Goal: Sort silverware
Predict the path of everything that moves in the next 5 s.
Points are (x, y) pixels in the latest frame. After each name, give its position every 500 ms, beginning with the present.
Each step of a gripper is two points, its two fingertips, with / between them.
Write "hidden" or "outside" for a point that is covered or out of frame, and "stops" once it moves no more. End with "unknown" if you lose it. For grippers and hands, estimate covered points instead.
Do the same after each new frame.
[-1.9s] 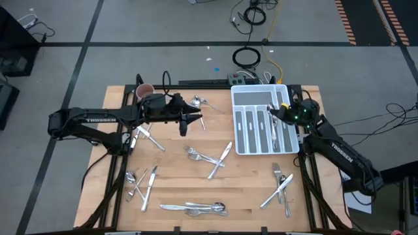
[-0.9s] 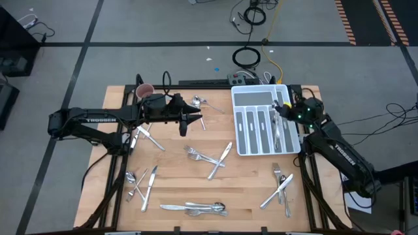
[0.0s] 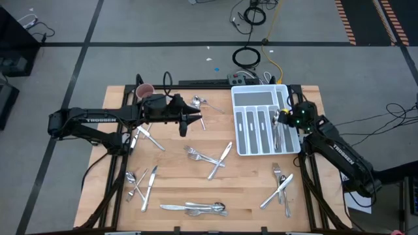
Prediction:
robot's left gripper: (201, 111)/(202, 117) (201, 112)/(202, 117) (201, 112)/(202, 117) (201, 112)/(202, 117) (201, 112)/(202, 117) (200, 108)/(202, 114) (191, 98)/(190, 103) (168, 108)/(167, 113) (171, 124)/(170, 129) (170, 139)/(170, 144) (170, 139)/(170, 145)
robot's right gripper: (279, 116)/(279, 116) (276, 121)/(276, 121) (275, 123)/(275, 123) (274, 123)/(276, 123) (276, 115)/(278, 115) (287, 96)/(289, 96) (293, 72)/(294, 70) (250, 98)/(250, 95) (226, 147)/(225, 144) (239, 172)/(238, 166) (250, 188)/(250, 182)

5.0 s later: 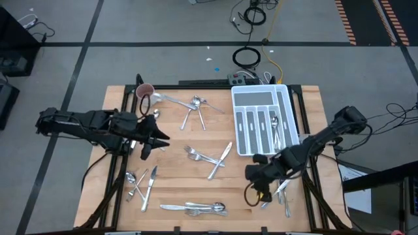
robot's left gripper: (170, 139)/(170, 145) (177, 162)/(177, 167) (182, 162)/(182, 166) (178, 172)/(177, 177) (175, 178)/(173, 184) stops
robot's right gripper: (250, 188)/(250, 182) (238, 193)/(239, 187) (230, 208)/(232, 203) (223, 196)/(227, 195) (213, 208)/(217, 206) (225, 211)/(229, 209) (223, 209)/(227, 207) (219, 210)/(224, 209) (220, 206)/(222, 205) (220, 206)/(220, 206) (217, 207)/(217, 207)

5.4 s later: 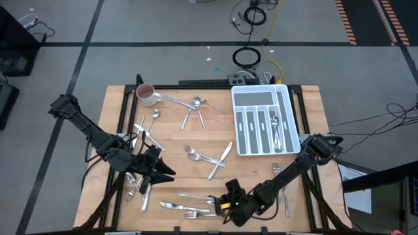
silver spoon: (201, 198) (201, 191) (208, 192) (221, 188) (234, 183) (248, 179) (256, 169) (264, 159) (268, 145) (272, 133) (274, 130)
robot's left gripper: (176, 175)/(174, 181) (176, 175)/(174, 181) (176, 174)/(175, 180) (177, 173)/(175, 179) (177, 172)/(175, 178) (177, 169)/(176, 175) (178, 164)/(178, 170) (178, 159)/(179, 165) (178, 153)/(179, 158) (177, 147)/(179, 152) (177, 140)/(179, 144)
robot's right gripper: (214, 200)/(214, 200) (218, 191)/(218, 191) (226, 191)/(226, 191) (237, 187)/(237, 187) (253, 174)/(253, 174) (262, 167)/(262, 167) (272, 156)/(272, 156) (275, 143)/(275, 143) (274, 131)/(274, 131) (278, 118)/(278, 118) (285, 113)/(285, 113)

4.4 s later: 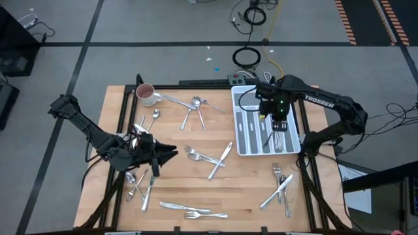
silver spoon: (271, 134) (274, 129) (276, 132) (278, 135) (288, 136) (286, 132) (279, 131) (276, 129) (276, 127) (276, 129) (276, 130)
robot's left gripper: (177, 148)/(179, 153) (176, 142)/(178, 146) (178, 130)/(181, 134) (180, 117)/(184, 121) (179, 106)/(183, 108) stops
robot's right gripper: (277, 120)/(277, 120) (283, 114)/(283, 114) (286, 117)/(286, 117) (290, 125)/(290, 125) (294, 122)/(294, 122) (290, 118)/(290, 118) (283, 118)/(283, 118) (277, 115)/(277, 115) (275, 110)/(275, 110) (273, 112)/(273, 112) (272, 113)/(272, 113)

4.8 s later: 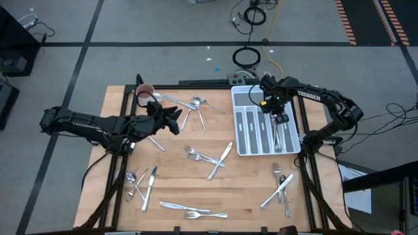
robot's left gripper: (178, 107)/(183, 110) (178, 107)/(183, 110) (178, 107)/(183, 110) (178, 107)/(183, 110) (179, 107)/(183, 110) (192, 112)/(196, 115) (208, 127)/(211, 129) (216, 138)/(219, 141) (220, 148)/(224, 152) (225, 149)/(228, 153) (217, 149)/(221, 153)
robot's right gripper: (272, 113)/(272, 113) (271, 112)/(271, 112) (271, 113)/(271, 111) (270, 116)/(270, 112) (263, 100)/(263, 96) (250, 93)/(250, 88) (258, 92)/(259, 87) (264, 94)/(265, 89) (265, 94)/(266, 89) (268, 100)/(269, 93) (268, 102)/(269, 92)

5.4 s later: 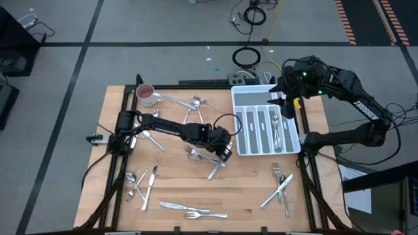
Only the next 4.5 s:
silver table knife: (220, 161) (220, 161) (220, 161) (220, 161) (220, 161) (219, 160) (217, 160) (220, 153) (250, 126) (260, 114)
robot's left gripper: (221, 147)/(225, 151) (222, 152)/(225, 156) (220, 150)/(226, 156) (221, 148)/(228, 155) (220, 154)/(225, 160) (221, 158)/(222, 159) (222, 158)/(222, 158) (222, 152)/(222, 152) (256, 122)/(256, 122) (265, 111)/(265, 111)
robot's right gripper: (268, 101)/(269, 92) (267, 101)/(269, 92) (267, 101)/(269, 92) (267, 101)/(269, 92) (267, 103)/(269, 94) (268, 103)/(269, 94) (268, 103)/(269, 94) (268, 103)/(269, 94) (279, 106)/(280, 98) (293, 105)/(295, 97)

